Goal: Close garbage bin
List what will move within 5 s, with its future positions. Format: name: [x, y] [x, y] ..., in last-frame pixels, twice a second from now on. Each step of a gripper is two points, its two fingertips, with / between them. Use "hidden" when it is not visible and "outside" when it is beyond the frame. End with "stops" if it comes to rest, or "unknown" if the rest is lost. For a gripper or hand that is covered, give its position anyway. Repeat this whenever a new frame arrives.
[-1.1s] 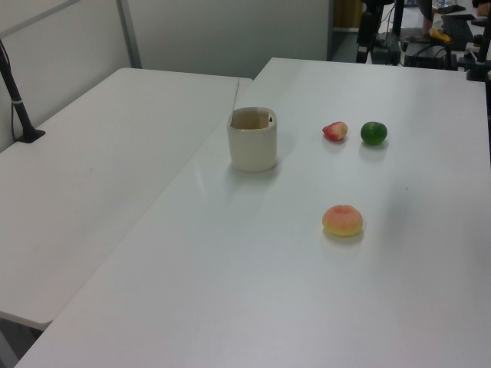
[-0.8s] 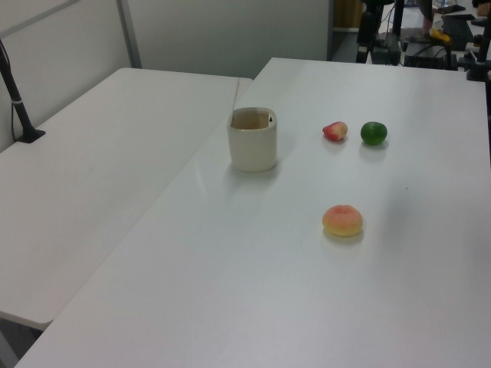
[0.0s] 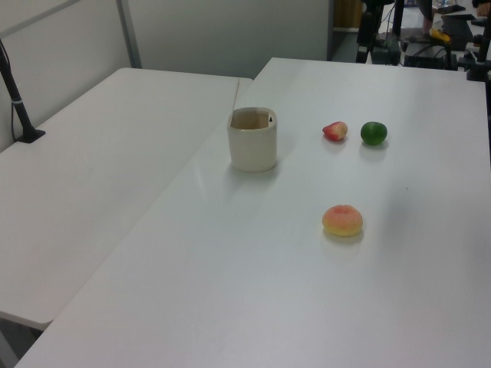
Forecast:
gripper: [367, 51]/[360, 62] [365, 52]/[358, 62] [360, 57]/[356, 62] [356, 59]/[355, 60] [344, 60]/[344, 60] [325, 60]/[324, 60] [298, 52]/[297, 52] [275, 53]/[274, 53] [247, 58]/[247, 58] [236, 71]/[235, 71] [233, 79]/[233, 79]

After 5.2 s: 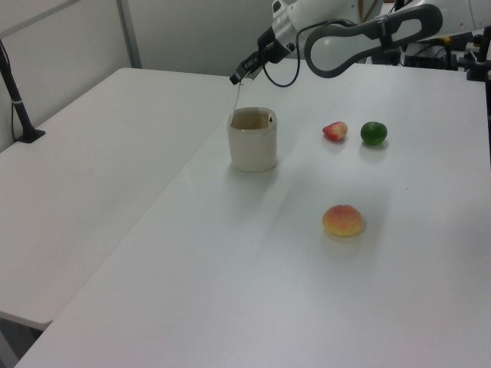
cream garbage bin lid: [236, 101] [239, 103] [245, 108] [249, 115] stops
gripper: [233, 81]/[233, 81] [236, 88]/[236, 88] [249, 97]/[249, 97] [260, 107]/[260, 107] [265, 115]/[265, 115] [266, 116]/[266, 116] [269, 107]/[269, 107] [306, 82]/[302, 86] [351, 52]/[339, 63] [391, 32]/[381, 42] [384, 36]/[374, 46]

